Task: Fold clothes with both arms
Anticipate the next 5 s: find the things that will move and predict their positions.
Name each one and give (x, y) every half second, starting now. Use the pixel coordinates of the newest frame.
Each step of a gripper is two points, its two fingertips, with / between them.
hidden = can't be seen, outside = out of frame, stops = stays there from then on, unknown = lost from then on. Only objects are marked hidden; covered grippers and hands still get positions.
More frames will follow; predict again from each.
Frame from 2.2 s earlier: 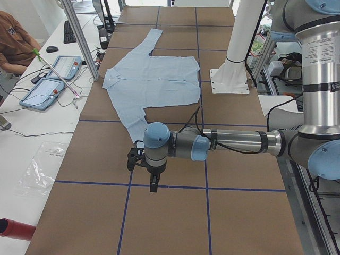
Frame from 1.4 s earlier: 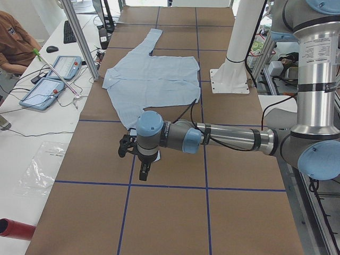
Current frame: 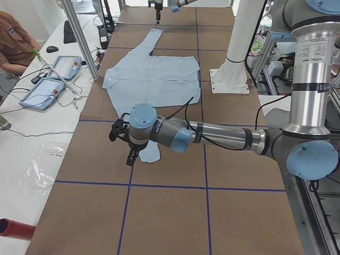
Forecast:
robot's right gripper: (159, 24)/(158, 21) (160, 30)/(159, 26) (161, 32)/(160, 28) (161, 31)/(160, 30) (161, 31)/(160, 31) (158, 29)/(158, 29) (148, 27)/(148, 27) (140, 32)/(140, 32) (138, 43)/(138, 43) (138, 57)/(138, 57) (139, 76)/(139, 76)

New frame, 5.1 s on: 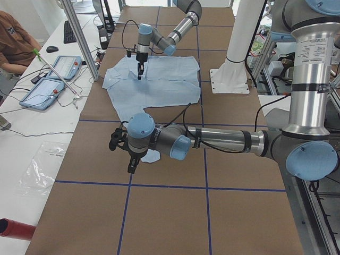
robot's left gripper: (133, 169)/(140, 151) (131, 171)/(138, 153) (130, 165)/(134, 148) (142, 161)/(144, 146) (148, 162)/(150, 149) (149, 164)/(150, 154) (147, 164)/(148, 156) stops
robot's right gripper: (139, 79)/(139, 79) (142, 87)/(141, 83) (143, 80)/(143, 73) (144, 63)/(143, 57) (147, 53)/(146, 47) stops

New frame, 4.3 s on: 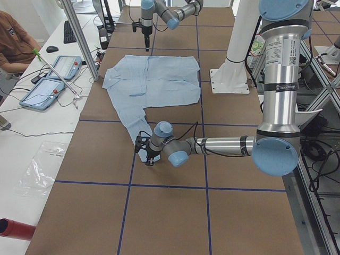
light blue long-sleeved shirt: (149, 89) (149, 89) (149, 89) (149, 89) (149, 88) (149, 87) (150, 85) (150, 84) (151, 81) stops
robot's left gripper: (147, 164)/(148, 158) (148, 163)/(148, 157) (148, 161)/(148, 157) (148, 157)/(149, 153) (149, 152)/(149, 152) (151, 141)/(151, 141) (147, 101)/(147, 100) (149, 64)/(149, 64) (144, 51)/(144, 51) (140, 46)/(140, 46) (128, 46)/(128, 46)
robot's right gripper: (148, 51)/(147, 45) (148, 51)/(147, 45) (148, 51)/(147, 45) (148, 51)/(147, 45) (148, 52)/(147, 46) (148, 50)/(147, 44) (148, 41)/(147, 35) (152, 31)/(150, 26) (152, 29)/(151, 24) stops

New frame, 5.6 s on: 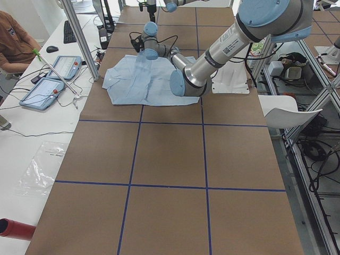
robot's left gripper: (143, 50)/(143, 50) (148, 52)/(148, 52) (150, 53)/(148, 48) (156, 63)/(152, 51) (165, 72)/(163, 59) (169, 78)/(167, 65) stops
robot's right gripper: (154, 29)/(152, 24) (154, 29)/(153, 24) (154, 29)/(153, 24) (156, 31)/(155, 26) (171, 40)/(170, 35) (185, 52)/(185, 47) (190, 58)/(190, 52) (191, 60)/(191, 55) (192, 60)/(192, 55) stops

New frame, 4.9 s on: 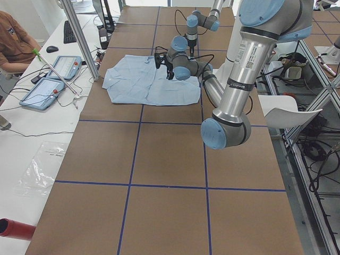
robot's left gripper: (167, 78)/(165, 66) (167, 79)/(165, 67) (171, 89)/(168, 77) (185, 101)/(182, 91) (191, 105)/(188, 96) (193, 105)/(190, 98) (194, 106)/(192, 100) (194, 105)/(192, 100) (195, 104)/(194, 101) (195, 102)/(195, 102) (195, 100)/(195, 100)

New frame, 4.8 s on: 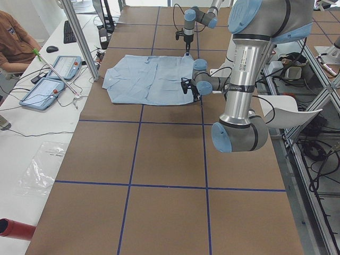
light blue long-sleeved shirt: (152, 80) (152, 80) (151, 80) (150, 79) (149, 79) (148, 79) (148, 79) (147, 79) (146, 79) (143, 79) (140, 79)
robot's left gripper: (195, 101)/(195, 101) (193, 98)/(193, 98) (190, 97)/(190, 97) (189, 93)/(189, 93) (186, 91)/(186, 91) (185, 90)/(185, 90) (184, 91)/(184, 91) (182, 92)/(182, 92) (180, 91)/(180, 91) (172, 85)/(172, 85) (159, 83)/(159, 82)
robot's right gripper: (188, 55)/(188, 55) (186, 54)/(186, 54) (184, 51)/(184, 51) (182, 49)/(182, 49) (180, 47)/(180, 47) (178, 44)/(178, 44) (177, 42)/(177, 42) (177, 43)/(177, 42) (175, 43)/(175, 43) (169, 41)/(169, 41) (159, 39)/(159, 39)

